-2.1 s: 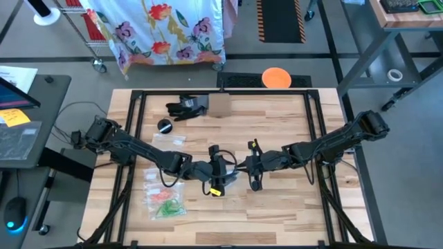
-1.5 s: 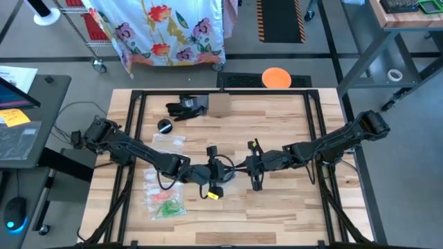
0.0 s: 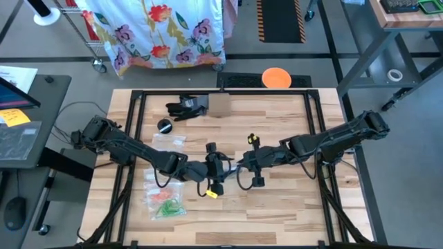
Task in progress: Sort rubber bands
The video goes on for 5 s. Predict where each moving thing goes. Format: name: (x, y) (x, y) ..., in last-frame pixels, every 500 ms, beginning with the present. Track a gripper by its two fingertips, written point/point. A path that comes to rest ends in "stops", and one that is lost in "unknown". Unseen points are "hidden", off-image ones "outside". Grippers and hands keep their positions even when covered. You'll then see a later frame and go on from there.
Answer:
clear bag of black rubber bands: (227, 172) (230, 170) (232, 169) (234, 169) (235, 168) stops
robot's left gripper: (234, 159)/(236, 169) (235, 163)/(236, 172) (237, 165)/(237, 166) (235, 167)/(235, 167) (233, 171)/(233, 171) (235, 166)/(235, 171) (236, 156)/(238, 166) (238, 159)/(239, 169) (239, 164)/(239, 164) (238, 166)/(238, 166) (238, 168)/(238, 168)

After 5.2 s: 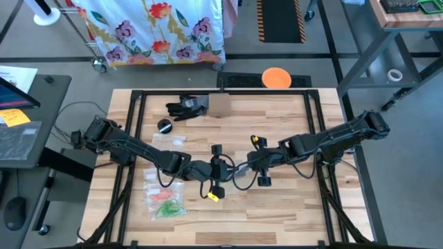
robot's left gripper: (238, 170)/(238, 170) (234, 169)/(234, 169) (232, 168)/(232, 168) (232, 167)/(232, 167) (232, 167)/(232, 167) (232, 164)/(232, 166) (238, 160)/(239, 168) (240, 156)/(240, 164) (241, 158)/(241, 165) (237, 163)/(237, 163) (232, 161)/(232, 162)
robot's right gripper: (247, 165)/(247, 164) (250, 165)/(250, 164) (251, 168)/(251, 167) (240, 170)/(239, 164) (238, 167)/(237, 164) (238, 166)/(238, 166) (239, 166)/(239, 166) (243, 161)/(243, 161) (244, 163)/(244, 163) (240, 165)/(240, 165) (255, 165)/(253, 157)

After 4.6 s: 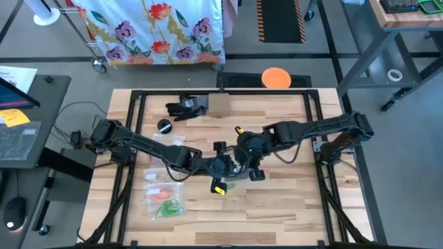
clear bag of black rubber bands: (238, 171) (238, 164) (238, 165) (238, 167) (238, 167) (236, 166) (235, 165) (228, 169) (202, 189) (175, 210) (165, 229)
robot's left gripper: (236, 165)/(236, 165) (229, 161)/(229, 161) (227, 164)/(227, 164) (232, 164)/(232, 164) (231, 162)/(231, 166) (235, 155)/(236, 165) (232, 159)/(233, 165) (232, 158)/(232, 158) (210, 138)/(210, 138) (175, 186)/(175, 186) (164, 227)/(164, 227)
robot's right gripper: (240, 165)/(239, 163) (258, 163)/(256, 155) (255, 164)/(254, 155) (250, 163)/(249, 158) (250, 163)/(250, 163) (246, 161)/(246, 161) (243, 162)/(243, 162) (242, 163)/(242, 162) (251, 164)/(250, 156) (252, 167)/(252, 160) (236, 176)/(235, 170)

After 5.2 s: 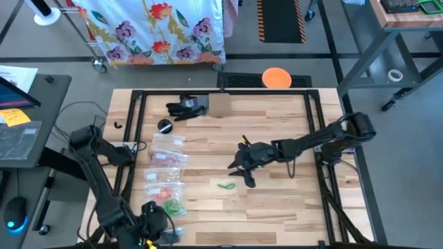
clear bag of black rubber bands: (165, 237) (162, 228) (163, 218) (164, 217) (164, 216) (166, 217) stops
clear bag of green rubber bands: (166, 201) (166, 201) (166, 200) (167, 199) (167, 199) (172, 190) (176, 181) (228, 150) (230, 177) (228, 171) (229, 173)
robot's left gripper: (166, 233)/(166, 233) (164, 213)/(164, 213) (164, 201)/(164, 201) (162, 196)/(164, 202) (163, 194)/(165, 201) (163, 194)/(165, 201) (166, 192)/(168, 200) (177, 176)/(180, 184) (215, 171)/(217, 180) (227, 166)/(227, 174) (229, 168)/(229, 168)
robot's right gripper: (229, 175)/(228, 169) (216, 178)/(215, 173) (190, 182)/(189, 177) (184, 183)/(185, 179) (181, 182)/(182, 178) (178, 187)/(178, 183) (186, 168)/(186, 167) (234, 150)/(234, 150) (245, 167)/(245, 167) stops

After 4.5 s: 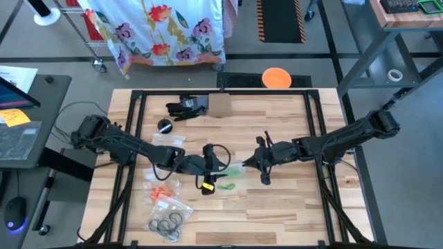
robot's left gripper: (227, 166)/(227, 174) (229, 168)/(229, 168) (226, 173)/(226, 173) (227, 173)/(227, 173) (228, 171)/(228, 175) (231, 164)/(232, 175) (237, 162)/(237, 174) (240, 166)/(240, 178) (241, 167)/(241, 175) (239, 168)/(239, 172) (239, 168)/(239, 169)

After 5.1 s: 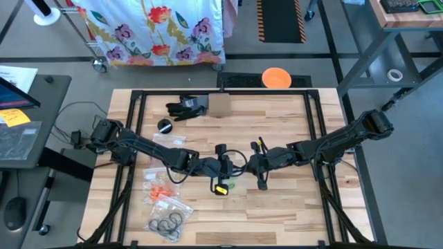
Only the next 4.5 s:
robot's left gripper: (239, 169)/(239, 169) (238, 171)/(238, 172) (235, 173)/(235, 173) (230, 175)/(230, 175) (215, 176)/(215, 177) stops
robot's right gripper: (238, 171)/(238, 171) (238, 171)/(238, 171) (239, 170)/(239, 170) (239, 170)/(239, 170) (239, 168)/(239, 168) (237, 170)/(237, 168) (233, 173)/(232, 162) (227, 174)/(227, 163) (229, 172)/(229, 161) (225, 171)/(225, 160)

